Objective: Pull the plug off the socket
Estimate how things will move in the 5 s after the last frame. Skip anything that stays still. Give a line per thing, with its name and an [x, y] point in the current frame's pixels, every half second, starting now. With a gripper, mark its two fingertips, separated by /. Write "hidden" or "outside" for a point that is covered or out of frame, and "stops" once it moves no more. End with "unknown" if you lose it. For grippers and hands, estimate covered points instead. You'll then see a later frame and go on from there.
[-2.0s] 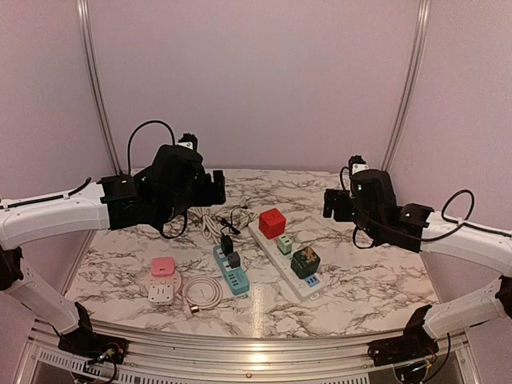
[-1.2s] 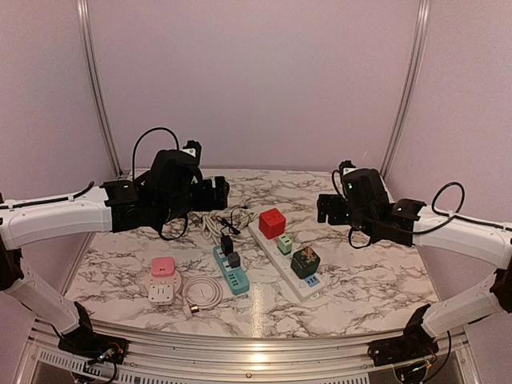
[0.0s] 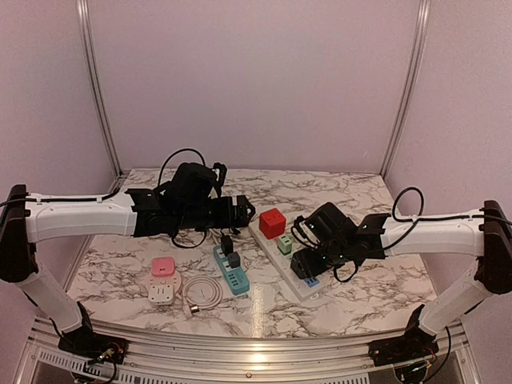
dark green cube adapter: [305, 263] [301, 265] [299, 266] [298, 266] [298, 266] [297, 266] [297, 266] [300, 261] [316, 239] [334, 226] [349, 226]
robot's left gripper: [224, 214]/[254, 211] [261, 227]/[268, 225] [281, 232]/[281, 232] [283, 242]/[283, 242] [281, 242]/[281, 242] [280, 242]/[280, 242] [280, 242]/[280, 242] [279, 243]/[279, 243] [280, 242]/[280, 242] [283, 237]/[283, 237] [275, 228]/[275, 228]
robot's right gripper: [297, 266]/[313, 258] [293, 269]/[310, 261] [290, 270]/[307, 263] [290, 270]/[307, 263] [289, 270]/[306, 262] [288, 269]/[305, 262] [288, 268]/[305, 261] [290, 265]/[307, 258] [303, 247]/[321, 243] [335, 215]/[350, 219] [347, 222]/[358, 230]

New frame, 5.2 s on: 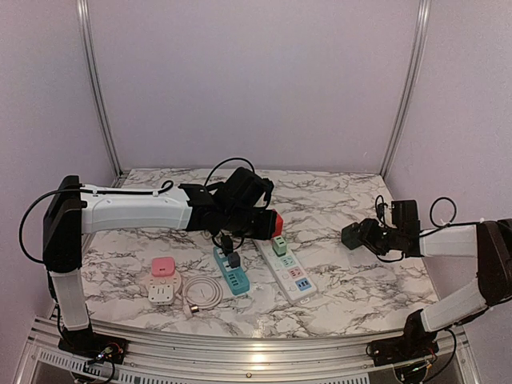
dark green cube adapter: [352, 236] [356, 240] [358, 241] [364, 242] [358, 239] [358, 239] [358, 239] [358, 239] [358, 239] [358, 239] hidden
red cube adapter: [270, 224] [270, 224] [270, 224] [270, 224] [270, 224] [270, 224] [270, 224] [270, 225] [271, 228] [272, 233] [274, 237]
long white power strip: [280, 261] [280, 261] [280, 261] [280, 261] [280, 261] [280, 261] [280, 261] [280, 262] [282, 265] [283, 270] [285, 274]
robot's left gripper: [274, 230]/[274, 230] [273, 232]/[273, 232] [273, 232]/[273, 232] [272, 233]/[272, 233] [265, 236]/[265, 236] [250, 230]/[250, 230] [243, 228]/[243, 228] [244, 228]/[244, 228] [256, 227]/[256, 227] [260, 224]/[260, 224] [271, 225]/[271, 225]
robot's right gripper: [351, 230]/[361, 239] [355, 234]/[364, 244] [358, 235]/[371, 249] [364, 241]/[376, 252] [347, 230]/[362, 236] [302, 229]/[319, 228] [273, 245]/[285, 241] [276, 247]/[284, 244] [277, 249]/[283, 246] [279, 259]/[285, 257] [282, 263]/[288, 260]

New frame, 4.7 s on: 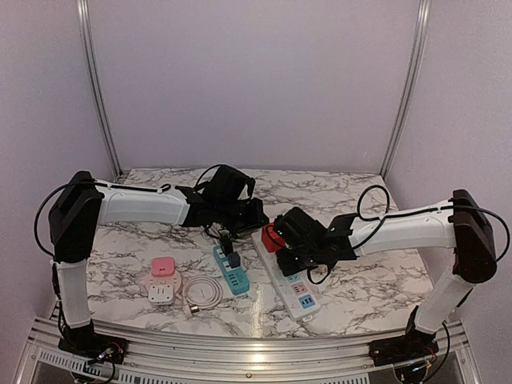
small light green plug: hidden hidden hidden hidden hidden hidden hidden hidden [342, 262] [347, 267] [352, 272]
robot's left gripper: [268, 222]/[268, 222] [272, 227]/[272, 227] [272, 227]/[272, 227] [272, 227]/[272, 227] [272, 227]/[272, 227] [273, 227]/[273, 227] [276, 228]/[276, 228] [276, 227]/[276, 227] [281, 214]/[281, 214] [276, 211]/[276, 211] [271, 216]/[271, 216]
robot's right gripper: [282, 262]/[288, 260] [282, 262]/[289, 260] [275, 258]/[288, 254] [280, 257]/[287, 255] [276, 258]/[285, 255] [279, 259]/[286, 257] [280, 257]/[287, 255] [296, 243]/[303, 242] [333, 251]/[340, 252] [348, 262]/[352, 265] [352, 264]/[359, 271]

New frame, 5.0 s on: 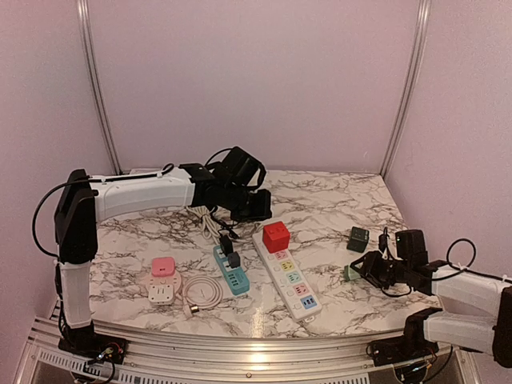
red cube adapter: [276, 237] [276, 237] [276, 237] [276, 237] [276, 236] [274, 234] [274, 229] [277, 226] [282, 223] [290, 224] [293, 224]
long white power strip: [286, 274] [286, 274] [286, 274] [286, 274] [286, 273] [283, 271] [279, 266] [279, 263] [282, 261] [290, 262] [292, 262]
robot's left gripper: [270, 216]/[270, 216] [267, 218]/[267, 218] [254, 224]/[254, 224] [241, 226]/[241, 226] [238, 225]/[238, 225] [245, 227]/[245, 227] [261, 244]/[261, 244] [271, 260]/[271, 260] [278, 259]/[278, 259] [288, 260]/[288, 260] [290, 260]/[290, 260]
robot's right gripper: [351, 264]/[360, 272] [354, 267]/[366, 276] [336, 248]/[354, 253] [285, 238]/[307, 236] [266, 241]/[287, 234] [269, 240]/[286, 235] [266, 230]/[284, 228] [269, 226]/[286, 226] [272, 225]/[290, 225] [283, 226]/[300, 227] [284, 225]/[302, 226]

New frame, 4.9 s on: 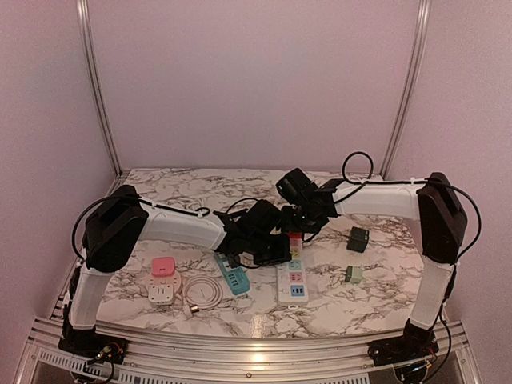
red cube adapter: [293, 224] [297, 226] [298, 226] [300, 226] [300, 228] [303, 231] [303, 219] [334, 197] [352, 199] [357, 208] [360, 212]
long white power strip: [292, 262] [294, 263] [295, 264] [296, 265] [297, 268] stops
robot's left gripper: [290, 260]/[290, 260] [291, 261]/[291, 261] [292, 262]/[292, 262] [293, 262]/[293, 262] [295, 263]/[295, 263] [297, 266]/[297, 266] [296, 264]/[296, 264] [294, 260]/[294, 260] [280, 248]/[280, 248] [266, 248]/[266, 248] [265, 246]/[265, 246]
robot's right gripper: [284, 225]/[302, 226] [289, 225]/[306, 227] [289, 225]/[307, 227] [291, 225]/[308, 227] [292, 226]/[310, 229] [296, 230]/[314, 233] [294, 218]/[313, 221] [329, 193]/[344, 200] [350, 193]/[360, 203] [360, 203]/[368, 213] [360, 208]/[368, 219]

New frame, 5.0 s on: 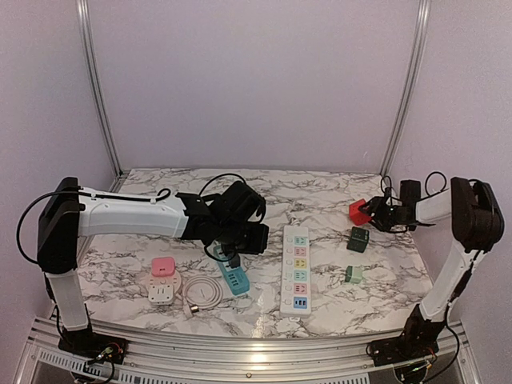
red cube adapter: [360, 212] [365, 214] [372, 216] hidden hidden hidden hidden hidden hidden hidden hidden
teal power strip: [231, 270] [231, 270] [231, 270] [231, 270] [231, 270] [232, 269] [238, 266] [243, 262] stops
small dark grey plug: [234, 259] [234, 259] [234, 259] [234, 259] [234, 259] [235, 258] [240, 255] [246, 252] stops
robot's left gripper: [265, 246]/[265, 246] [263, 242]/[263, 242] [252, 236]/[252, 236] [226, 230]/[226, 230] [206, 246]/[206, 246] [219, 264]/[219, 264] [236, 267]/[236, 267] [220, 246]/[220, 246] [234, 224]/[234, 224] [235, 234]/[235, 234] [235, 235]/[235, 235]
robot's right gripper: [360, 208]/[368, 219] [365, 210]/[377, 223] [370, 215]/[383, 226] [342, 207]/[360, 213] [280, 220]/[300, 218] [253, 240]/[272, 234] [255, 241]/[274, 235] [246, 245]/[259, 237] [243, 251]/[254, 242] [243, 252]/[253, 244] [242, 253]/[250, 246]

